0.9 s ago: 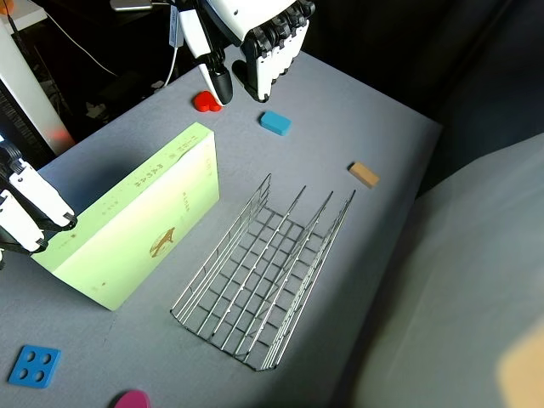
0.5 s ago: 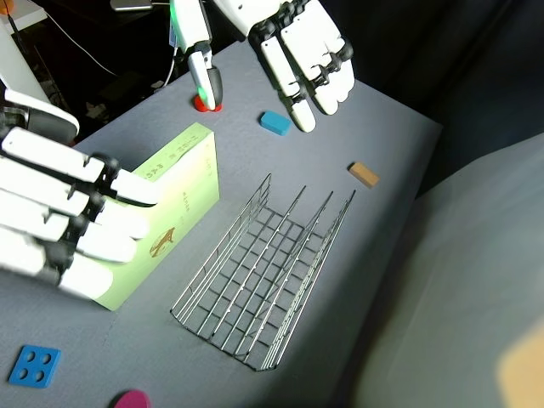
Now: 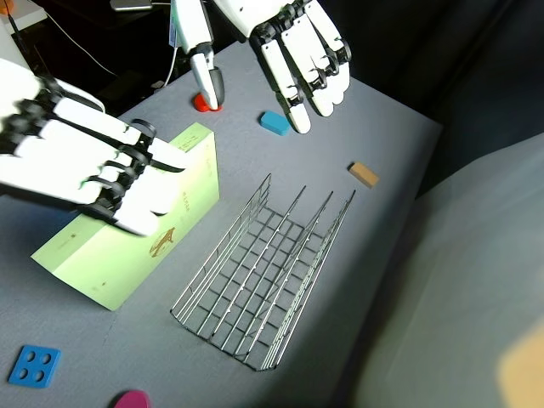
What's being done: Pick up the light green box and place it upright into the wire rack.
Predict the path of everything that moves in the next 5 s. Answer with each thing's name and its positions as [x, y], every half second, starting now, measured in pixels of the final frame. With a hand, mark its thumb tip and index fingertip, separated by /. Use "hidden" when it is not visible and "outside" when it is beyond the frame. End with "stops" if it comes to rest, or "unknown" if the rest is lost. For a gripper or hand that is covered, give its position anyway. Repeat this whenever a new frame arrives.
light green box: [136, 216] [136, 216] [136, 216] [136, 216] [136, 216] [132, 216] [132, 207] [151, 184] [199, 176] [216, 194] [230, 214]
left robot hand: [104, 121]/[186, 162] [136, 142]/[215, 163] [142, 156]/[228, 180] [144, 164]/[228, 187] [146, 170]/[208, 187] [148, 175]/[190, 187] [146, 159]/[199, 173] [159, 114]/[229, 133] [220, 95]/[290, 107] [235, 123]/[297, 135] [247, 153]/[299, 164]
right robot hand: [215, 107]/[303, 131] [263, 99]/[343, 116] [276, 89]/[354, 104] [283, 83]/[359, 96] [282, 83]/[356, 97] [282, 83]/[356, 96] [280, 83]/[355, 97] [280, 83]/[352, 98] stops

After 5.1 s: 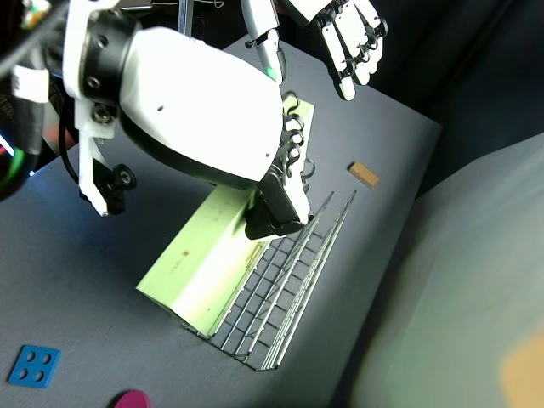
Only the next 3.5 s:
light green box: [231, 219] [242, 224] [244, 235] [241, 240] [239, 242] stops
left robot hand: [249, 160]/[298, 171] [258, 172]/[302, 186] [257, 185]/[300, 200] [253, 192]/[294, 206] [249, 196]/[293, 211] [240, 188]/[306, 208] [198, 186]/[278, 203] [108, 203]/[192, 214]
right robot hand: [279, 84]/[348, 99] [278, 84]/[348, 99] [276, 84]/[346, 100] [274, 85]/[344, 101] [272, 85]/[342, 102] [269, 84]/[340, 102] [258, 87]/[331, 106] [236, 95]/[312, 120]

